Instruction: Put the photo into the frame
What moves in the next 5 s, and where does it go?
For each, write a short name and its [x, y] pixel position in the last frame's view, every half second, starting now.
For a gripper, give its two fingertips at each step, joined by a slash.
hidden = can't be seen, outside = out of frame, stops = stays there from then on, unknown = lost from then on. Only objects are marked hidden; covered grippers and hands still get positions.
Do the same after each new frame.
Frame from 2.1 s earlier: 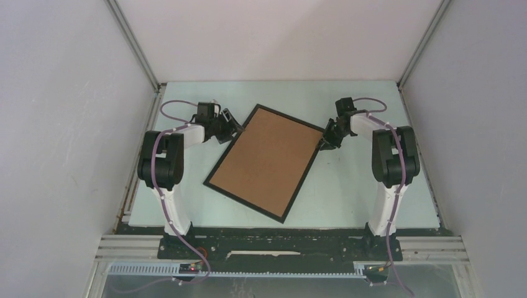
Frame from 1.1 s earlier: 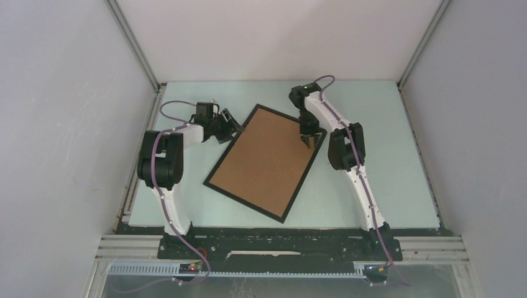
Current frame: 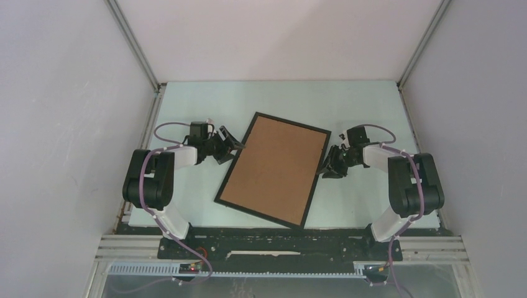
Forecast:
black picture frame with photo: [276, 169] [276, 169] [276, 169] [275, 168] [273, 168] [273, 168] [273, 168] [273, 168] [273, 164] [274, 158] [276, 158]
robot's right gripper: [317, 173]/[322, 176] [316, 175]/[320, 178] [317, 177]/[321, 180] [314, 177]/[317, 179] [312, 176]/[316, 177] [313, 176]/[317, 176] [295, 166]/[302, 164] [316, 167]/[331, 173] [301, 163]/[313, 170] [309, 168]/[322, 173] [322, 183]/[326, 185]

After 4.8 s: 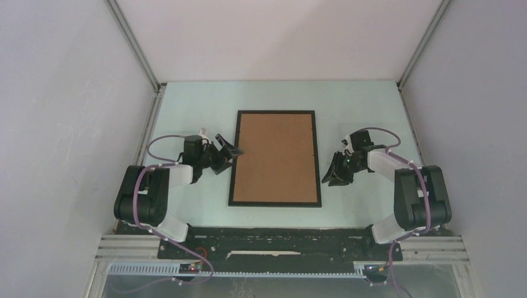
robot's right gripper: [322, 182]/[328, 184] [318, 187]/[322, 189] [320, 188]/[323, 189] [323, 184]/[327, 186] [321, 190]/[325, 191] [319, 189]/[323, 190] [315, 187]/[318, 188] [313, 187]/[317, 187] [313, 187]/[317, 187] [312, 186]/[315, 185] [282, 160]/[287, 161]

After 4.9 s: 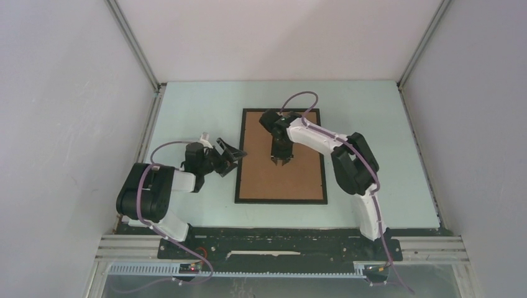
black picture frame with photo: [281, 156] [275, 158] [270, 161] [265, 163] [265, 163] [265, 163] [265, 163] [264, 162] [262, 161] [264, 162] [268, 164]
robot's left gripper: [237, 165]/[246, 153] [236, 172]/[246, 160] [243, 180]/[256, 170] [252, 200]/[268, 196] [213, 131]/[230, 120] [215, 141]/[229, 129] [217, 137]/[230, 125] [218, 135]/[230, 124] [218, 134]/[230, 123] [219, 135]/[231, 124] [217, 145]/[230, 134]
robot's right gripper: [280, 163]/[284, 163] [325, 163]/[340, 168] [310, 154]/[324, 158] [301, 131]/[314, 134] [322, 174]/[327, 178] [322, 175]/[325, 178] [319, 170]/[322, 172] [318, 169]/[321, 171] [314, 168]/[318, 170] [290, 156]/[302, 157] [324, 167]/[339, 175]

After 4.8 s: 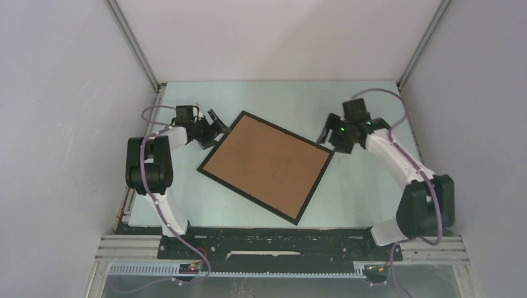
robot's left gripper: [218, 142]/[231, 131] [218, 154]/[230, 142] [215, 159]/[227, 147] [216, 159]/[226, 147] [216, 159]/[226, 147] [212, 157]/[223, 145] [212, 157]/[223, 145] [218, 160]/[227, 148] [219, 161]/[229, 149] [217, 166]/[229, 153] [220, 168]/[231, 156]
robot's right gripper: [315, 144]/[331, 150] [315, 163]/[328, 171] [324, 171]/[334, 177] [326, 184]/[330, 186] [323, 184]/[326, 185] [316, 183]/[319, 184] [315, 181]/[318, 181] [285, 141]/[291, 142] [330, 177]/[341, 183] [318, 171]/[329, 176] [328, 172]/[334, 175]

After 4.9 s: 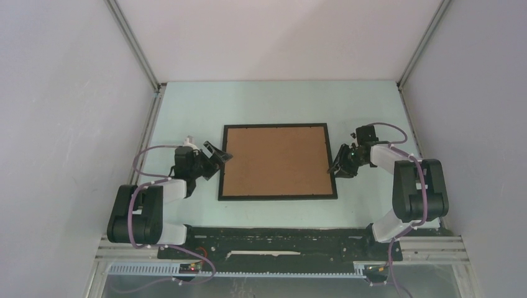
robot's left gripper: [220, 168]/[231, 156] [221, 168]/[232, 156] [222, 168]/[233, 157] [216, 171]/[228, 159] [205, 175]/[218, 162] [195, 185]/[209, 169] [195, 185]/[210, 169] [202, 191]/[215, 173] [210, 195]/[220, 176] [231, 191]/[238, 175] [235, 176]/[236, 173]
robot's right gripper: [327, 172]/[334, 176] [330, 168]/[336, 173] [331, 166]/[338, 171] [327, 164]/[343, 166] [271, 193]/[278, 184] [265, 204]/[268, 196] [268, 201]/[271, 193] [269, 199]/[271, 193] [266, 192]/[266, 192] [263, 187]/[263, 187] [262, 183]/[262, 183]

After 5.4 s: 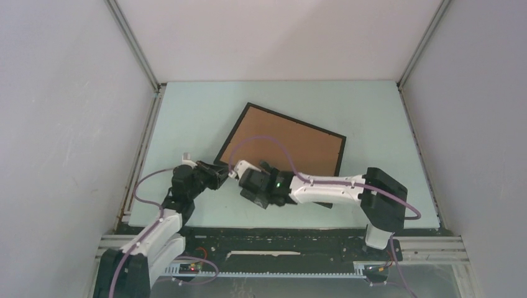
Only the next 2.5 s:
black picture frame with photo: [285, 153] [296, 142] [329, 118] [362, 93] [358, 143] [352, 165]
robot's left gripper: [233, 167]/[233, 167] [229, 164]/[229, 164] [168, 139]/[185, 124] [176, 149]/[195, 137] [183, 150]/[202, 139] [188, 150]/[207, 141]
robot's right gripper: [264, 194]/[275, 176] [277, 175]/[280, 171] [292, 126]/[294, 124] [375, 87]/[377, 89] [380, 160]/[381, 163] [379, 176]/[386, 199]

